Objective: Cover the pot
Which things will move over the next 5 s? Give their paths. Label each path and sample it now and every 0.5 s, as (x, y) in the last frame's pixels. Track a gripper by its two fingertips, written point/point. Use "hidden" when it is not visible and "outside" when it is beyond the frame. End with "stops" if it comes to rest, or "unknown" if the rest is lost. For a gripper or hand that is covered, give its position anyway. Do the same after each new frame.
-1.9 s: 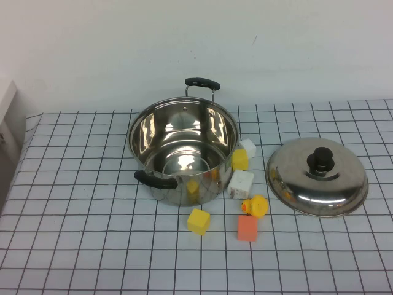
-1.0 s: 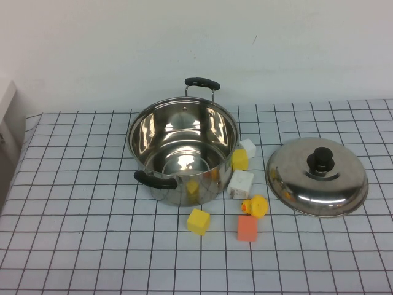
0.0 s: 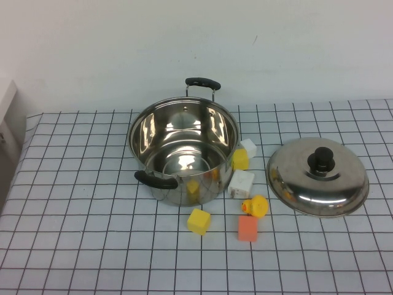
steel pot lid with black knob: (317, 176) (317, 176) (317, 176) (317, 176) (317, 176) (318, 176) (318, 174) (305, 166) (236, 132) (192, 110) (181, 116)
robot's right gripper: outside outside outside (341, 106)/(341, 106) (322, 142)/(340, 130) (318, 154)/(336, 143) (312, 161)/(330, 150) (314, 145)/(326, 139) (243, 92)/(254, 82) (194, 100)/(204, 87) (190, 103)/(200, 90)

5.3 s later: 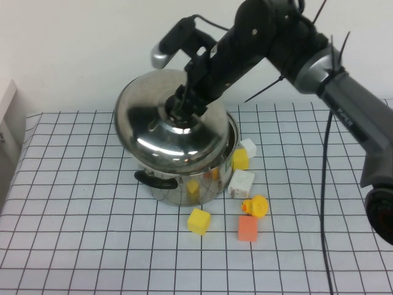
steel pot lid with black knob: (172, 122) (161, 118) (165, 137) (147, 144) (122, 127) (96, 110) (165, 105) (177, 109) (178, 121) (181, 125) (182, 125)
robot's right gripper: (175, 112)/(185, 99) (162, 94)/(175, 82) (167, 130)/(178, 118) (135, 116)/(151, 105) (108, 83)/(128, 73) (98, 104)/(115, 90) (160, 88)/(175, 74) (168, 102)/(182, 89) (170, 113)/(184, 101) (173, 120)/(187, 107) (174, 121)/(188, 109)

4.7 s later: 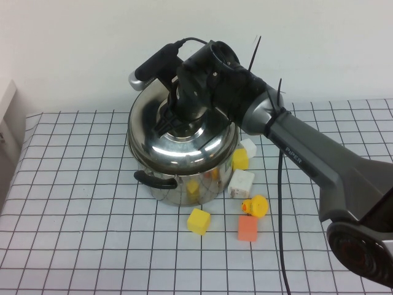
robot's right gripper: (174, 121)/(188, 108) (173, 122)/(187, 110) (173, 123)/(187, 111) (166, 124)/(191, 106) (165, 113)/(189, 95) (170, 122)/(190, 107) (176, 119)/(190, 109) (179, 115)/(195, 104) (176, 117)/(192, 106) (177, 123)/(192, 113) (171, 123)/(193, 108)

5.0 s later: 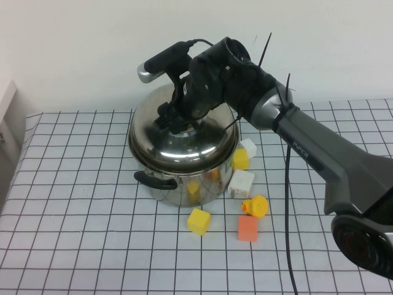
steel pot lid with black knob: (184, 127) (184, 127) (184, 127) (183, 128) (183, 128) (183, 126) (183, 126) (182, 130) (182, 135) stops
robot's right gripper: (171, 123)/(193, 108) (170, 118)/(189, 105) (174, 116)/(189, 106) (168, 125)/(189, 110) (173, 118)/(187, 107) (175, 109)/(190, 99) (175, 115)/(190, 104) (173, 117)/(188, 106) (172, 119)/(188, 108) (172, 124)/(189, 112) (167, 91)/(186, 79)

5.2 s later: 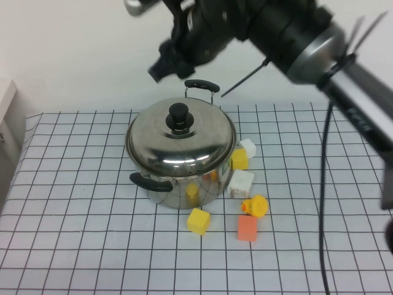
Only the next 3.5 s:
robot's right gripper: (173, 66)/(190, 53) outside (284, 23)/(284, 23) outside outside outside outside outside

